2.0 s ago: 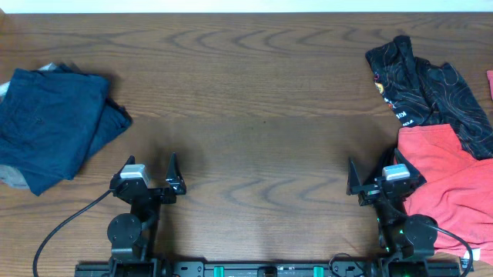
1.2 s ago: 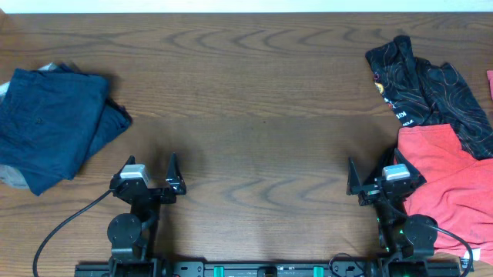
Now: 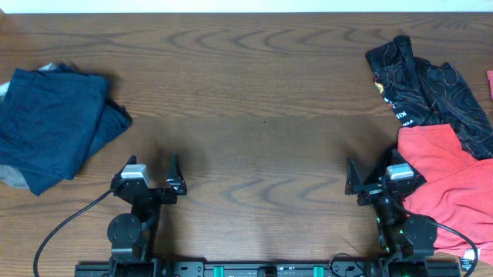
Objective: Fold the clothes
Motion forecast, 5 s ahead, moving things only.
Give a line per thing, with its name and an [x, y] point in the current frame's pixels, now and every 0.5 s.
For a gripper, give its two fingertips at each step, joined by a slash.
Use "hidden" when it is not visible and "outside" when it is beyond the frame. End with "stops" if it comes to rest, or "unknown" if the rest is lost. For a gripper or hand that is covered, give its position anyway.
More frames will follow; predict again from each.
black patterned jersey: [424, 119] [424, 119] [424, 119] [415, 121] [369, 127] [347, 130] [345, 130] [344, 131] [338, 130] [310, 127] [282, 118]
red printed T-shirt: [459, 187] [459, 187] [459, 187] [452, 186] [415, 178] [397, 176] [396, 177] [396, 177] [398, 176] [403, 171] [395, 171]
robot's left gripper: [137, 157]/[175, 154] [144, 173]/[182, 169] [146, 176]/[183, 168] [147, 177]/[184, 169] [153, 160]/[189, 151] [173, 166]/[206, 155] [225, 179]/[258, 178] [242, 185]/[245, 185] [242, 181]/[243, 181] [183, 137]/[184, 137] [150, 82]/[150, 82]
robot's right gripper: [349, 158]/[391, 151] [353, 166]/[393, 162] [353, 168]/[388, 171] [372, 174]/[373, 174] [268, 181]/[268, 181] [256, 178]/[279, 166] [311, 165]/[345, 161] [307, 169]/[327, 167] [325, 174]/[325, 174] [441, 185]/[441, 185] [460, 189]/[464, 196]

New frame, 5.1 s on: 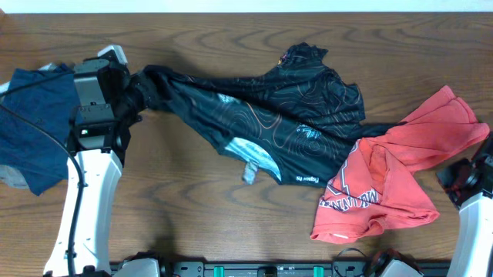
black patterned jersey: [276, 116] [274, 127] [272, 127] [273, 126] [277, 123] [267, 119] [267, 119] [265, 119] [263, 120] [261, 120] [258, 120]
red printed T-shirt: [393, 171] [393, 171] [393, 171] [393, 171] [393, 171] [385, 171] [385, 171] [433, 173] [445, 178] [448, 179] [452, 181]
robot's left gripper: [146, 80]/[152, 76] [183, 140]/[215, 126] [243, 177]/[277, 173] [269, 187]/[288, 185] [240, 175]/[241, 175] [189, 155]/[190, 155] [189, 155]/[189, 154] [180, 149]/[181, 149] [163, 100]/[164, 100] [218, 142]/[219, 142] [268, 166]/[269, 166]
robot's right gripper: [454, 181]/[461, 191] [387, 157]/[405, 166] [366, 169]/[387, 179] [371, 173]/[394, 181] [378, 176]/[389, 180] [358, 166]/[380, 174] [375, 173]/[375, 173] [474, 184]/[478, 190] [443, 144]/[448, 149] [388, 179]/[393, 183] [403, 206]/[407, 210]

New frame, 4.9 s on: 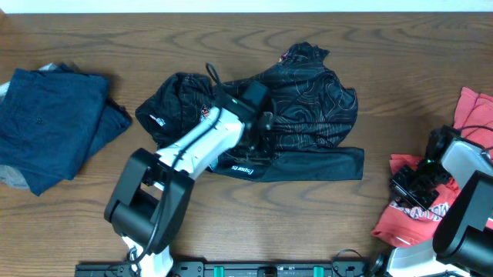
black patterned jersey: [259, 120] [257, 122] [255, 124] [249, 123] [244, 121] [242, 121] [235, 125] [226, 130] [217, 136] [216, 134] [216, 130]
red printed T-shirt: [451, 181] [456, 182] [462, 183] stops
robot's left gripper: [265, 162]/[266, 162] [262, 169]/[272, 168] [234, 188]/[235, 188] [179, 156]/[180, 155] [169, 151]/[177, 146] [191, 176]/[207, 168] [210, 157]/[216, 154] [200, 193]/[201, 193] [155, 193]/[156, 193] [141, 193]/[142, 192] [139, 180]/[139, 180]
robot's right gripper: [394, 202]/[398, 205] [421, 192]/[426, 198] [404, 156]/[412, 164] [395, 157]/[404, 164] [395, 157]/[405, 165] [395, 157]/[405, 165] [395, 157]/[405, 165] [394, 159]/[402, 166] [350, 147]/[364, 150] [304, 137]/[319, 138] [319, 132]/[319, 132]

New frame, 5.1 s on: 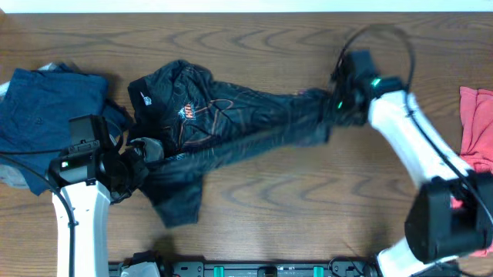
black patterned jersey: [216, 129] [230, 132] [233, 132] [233, 132] [233, 132] [233, 131] [240, 127] [255, 132] [267, 119] [273, 93] [275, 72]
robot's left gripper: [138, 179]/[139, 178] [138, 178]/[139, 177] [138, 178]/[139, 177] [138, 178]/[139, 177] [138, 178]/[139, 177] [142, 179]/[143, 178] [128, 130]/[129, 130] [100, 113]/[101, 113] [145, 68]/[146, 67] outside [141, 14]/[142, 13]
robot's right gripper: [326, 114]/[326, 114] [335, 111]/[351, 111] [336, 163]/[352, 164] [325, 167]/[341, 171] [324, 154]/[336, 158] [337, 167]/[337, 167] [398, 118]/[398, 118] [475, 108]/[475, 108] [435, 78]/[435, 78] outside [487, 24]/[487, 24]

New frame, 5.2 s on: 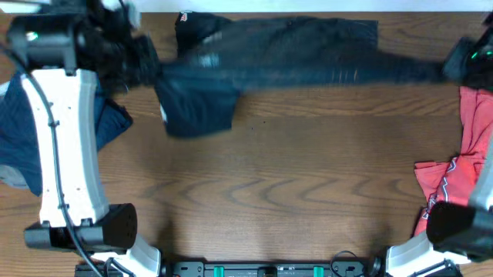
black patterned jersey: [276, 63] [283, 106] [284, 124] [282, 122] [280, 119] stops
robot's left gripper: [157, 78]/[158, 78] [178, 166]/[179, 165] [178, 192]/[179, 191] [182, 143]/[183, 143] [186, 125]/[190, 123] [189, 146]/[208, 140] [206, 158]/[227, 159] [223, 163]/[244, 167] [233, 174]/[233, 174] [224, 102]/[235, 103] [185, 140]/[204, 140]
robot's right gripper: [457, 79]/[457, 79] [430, 165]/[430, 165] [440, 175]/[440, 175] [421, 141]/[421, 141] [402, 117]/[405, 119] [393, 126]/[401, 130] [383, 151]/[391, 154] stops

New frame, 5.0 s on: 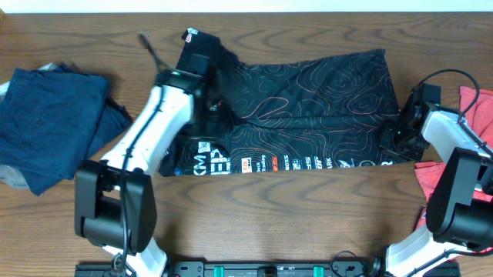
black patterned jersey: [280, 117] [278, 116] [275, 116] [273, 117] [272, 120] [273, 121] [273, 121] [273, 121] [278, 130] [284, 138] [287, 141]
robot's left gripper: [185, 140]/[204, 140] [157, 161]/[170, 156] [174, 166]/[175, 165] [142, 163]/[146, 161] [133, 168]/[140, 165] [162, 148]/[168, 145] [168, 151]/[175, 148] [169, 156]/[176, 154] [173, 167]/[174, 167] [173, 189]/[174, 189] [152, 153]/[180, 141]
robot's right gripper: [383, 151]/[391, 155] [383, 151]/[391, 155] [383, 151]/[391, 155] [383, 152]/[391, 156] [386, 157]/[394, 161] [388, 177]/[393, 179] [387, 152]/[399, 158] [397, 162]/[411, 169] [401, 177]/[401, 177] [409, 197]/[410, 197] [402, 158]/[417, 168]

